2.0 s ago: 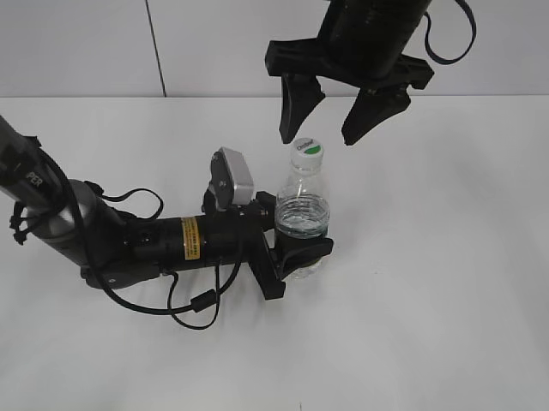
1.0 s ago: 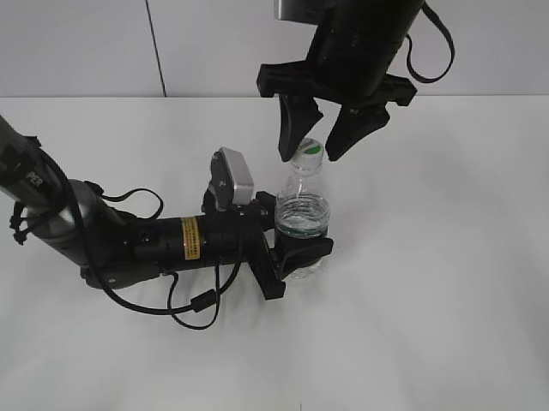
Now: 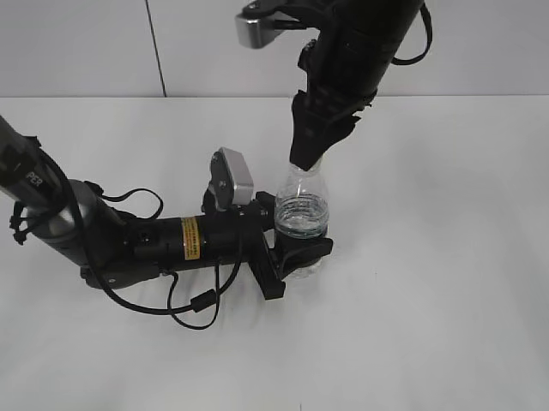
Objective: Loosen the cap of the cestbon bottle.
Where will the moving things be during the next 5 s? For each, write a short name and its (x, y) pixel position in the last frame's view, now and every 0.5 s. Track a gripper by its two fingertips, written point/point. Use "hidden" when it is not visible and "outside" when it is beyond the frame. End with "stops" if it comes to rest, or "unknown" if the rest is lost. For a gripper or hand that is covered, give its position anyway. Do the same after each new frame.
white and green bottle cap: (307, 152) (306, 149) (309, 140) (306, 106) (352, 85) (432, 106) (438, 168) (427, 194) stops
robot's left gripper: (320, 218)/(332, 242) (320, 218)/(332, 242) (320, 218)/(332, 242) (320, 218)/(332, 242) (320, 218)/(332, 241) (320, 218)/(332, 241) (320, 218)/(332, 241) (320, 218)/(332, 241) (320, 218)/(332, 241) (319, 216)/(333, 243) (318, 204)/(336, 236)
robot's right gripper: (300, 163)/(308, 147) (308, 164)/(299, 144) (317, 159)/(300, 139) (311, 131)/(298, 107) (337, 87)/(356, 74) (422, 98)/(443, 93) (427, 176)/(445, 174) (413, 196)/(431, 195) (405, 200)/(437, 197) (404, 211)/(439, 209) (404, 214)/(439, 212)

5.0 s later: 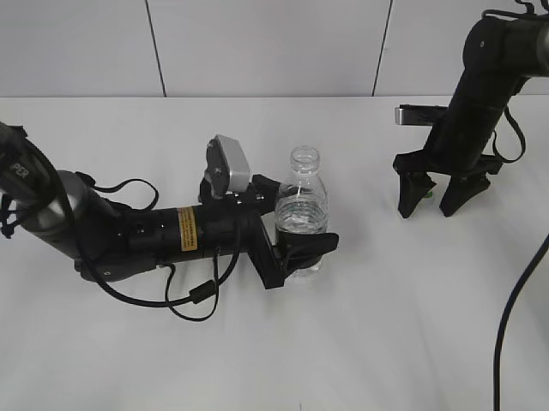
robot's left gripper: (318, 204)/(336, 236) (316, 164)/(336, 195) (310, 64)/(337, 91) outside (9, 32)/(65, 34) outside/(13, 107) outside/(6, 119) outside outside outside outside
robot's right gripper: (404, 214)/(439, 212) (406, 202)/(441, 200) (415, 169)/(452, 167) (424, 147)/(463, 145) (425, 141)/(465, 140) (425, 141)/(465, 141) (425, 141)/(465, 141) (474, 126)/(519, 118) (532, 113)/outside (533, 107)/outside outside

